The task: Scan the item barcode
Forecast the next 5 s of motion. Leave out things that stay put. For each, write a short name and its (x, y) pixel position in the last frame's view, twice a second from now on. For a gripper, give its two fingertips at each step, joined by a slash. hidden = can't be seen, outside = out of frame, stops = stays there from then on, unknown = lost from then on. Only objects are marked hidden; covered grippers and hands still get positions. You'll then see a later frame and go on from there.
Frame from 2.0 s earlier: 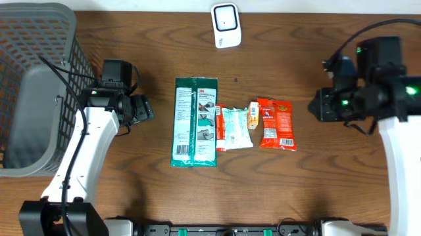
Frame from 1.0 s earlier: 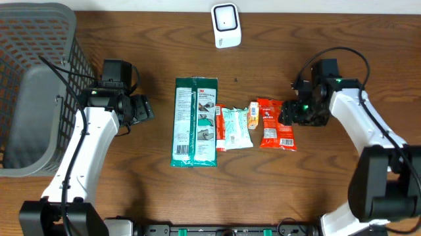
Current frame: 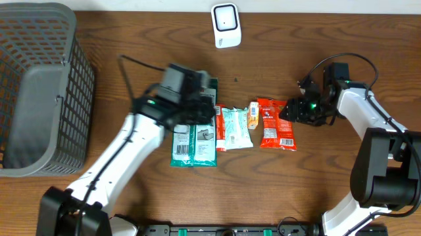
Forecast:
robot's left gripper: (221, 104)/(222, 104) (276, 123)/(277, 123) (276, 128)/(277, 128) (273, 130)/(274, 130) (271, 130)/(272, 130) stops
robot's right gripper: (281, 116)/(296, 119) (278, 122)/(292, 125) (275, 137)/(288, 142) (282, 123)/(295, 129) (277, 119)/(288, 124) (273, 124)/(280, 127) (274, 127)/(279, 129) (276, 116)/(285, 119) (270, 117)/(279, 118) (280, 125)/(283, 127) (282, 124)/(288, 129)

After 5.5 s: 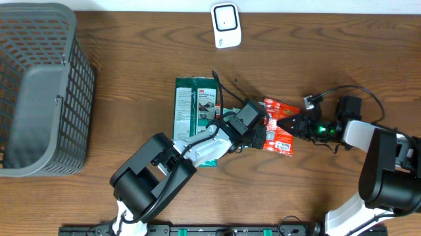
red snack bag: (280, 127) (287, 123) (291, 110) (289, 107) (290, 107) (289, 108) (290, 116) (291, 119) (289, 114) (288, 113) (286, 109)
robot's left gripper: (270, 132)/(271, 132) (273, 122)/(281, 125) (274, 119)/(287, 128) (274, 119)/(282, 127) (285, 125)/(291, 133) (288, 125)/(290, 128) (285, 135)/(286, 135) (284, 141)/(284, 141) (281, 131)/(282, 132) (281, 130)/(282, 131) (277, 124)/(282, 132)
robot's right gripper: (278, 123)/(285, 127) (286, 123)/(287, 124) (291, 107)/(292, 107) (291, 109)/(291, 109) (291, 108)/(291, 108) (291, 108)/(290, 108) (293, 104)/(292, 103) (292, 108)/(291, 107) (292, 107)/(291, 107) (291, 111)/(289, 110) (287, 109)/(287, 108)

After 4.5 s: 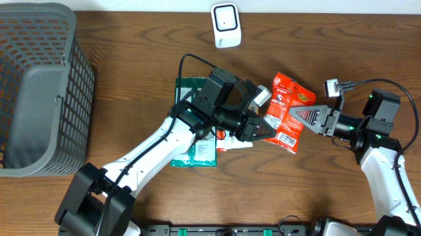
red snack bag: (288, 113) (286, 109) (295, 88) (304, 75) (277, 50) (226, 14) hidden (221, 3) (216, 3) (250, 25) (284, 46)
robot's left gripper: (281, 130)/(282, 131) (277, 124)/(282, 132) (226, 103)/(239, 108) (174, 102)/(193, 106) (126, 77)/(151, 73) (112, 82)/(141, 75) stops
robot's right gripper: (291, 111)/(289, 110) (287, 109)/(287, 108) (293, 83)/(293, 82) (300, 79)/(302, 80) (274, 50)/(278, 49) (225, 17)/(228, 14) (207, 4)/(209, 1) (218, 4)/(220, 1) (215, 9)/(218, 6) (215, 7)/(217, 4) outside

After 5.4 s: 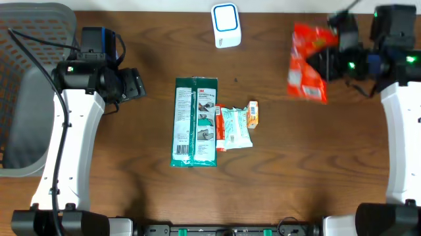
red snack bag: (311, 64) (332, 97) (341, 113) (341, 117) (339, 116) (338, 115) (339, 114) (342, 115) (350, 116) (358, 117) (363, 118)
robot's right gripper: (308, 57)/(311, 57) (334, 97)/(337, 97) (342, 105)/(370, 114) (327, 111)/(338, 115) (321, 111)/(321, 111) (324, 111)/(324, 111) (333, 114)/(334, 115) (318, 110)/(320, 110) (323, 115)/(326, 115) (343, 120)/(346, 121) (330, 114)/(335, 115)

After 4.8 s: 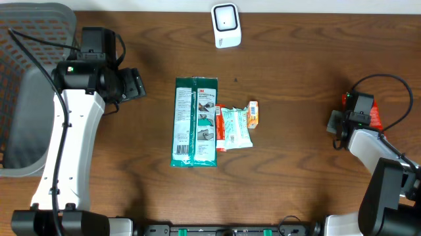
robot's right gripper: (342, 120)/(347, 121) (306, 112)/(309, 113) (294, 94)/(294, 94) (270, 94)/(297, 99) (274, 99)/(274, 99) (240, 94)/(242, 94) (241, 98)/(242, 97) (245, 105)/(247, 105) (242, 112)/(243, 112) (245, 113)/(248, 112) (251, 113)/(256, 113)

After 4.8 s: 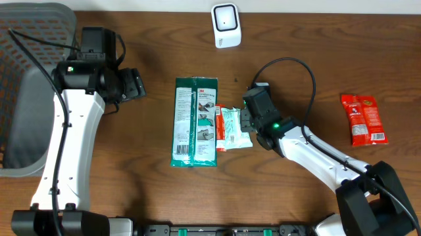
robot's right gripper: (249, 113)/(253, 113) (254, 114)/(261, 114) (251, 111)/(258, 111) (248, 113)/(258, 113) (258, 114)/(269, 114) (259, 115)/(273, 115) (261, 119)/(273, 118) (258, 110)/(274, 108) (262, 116)/(274, 113) (264, 118)/(272, 116) (266, 107)/(266, 107)

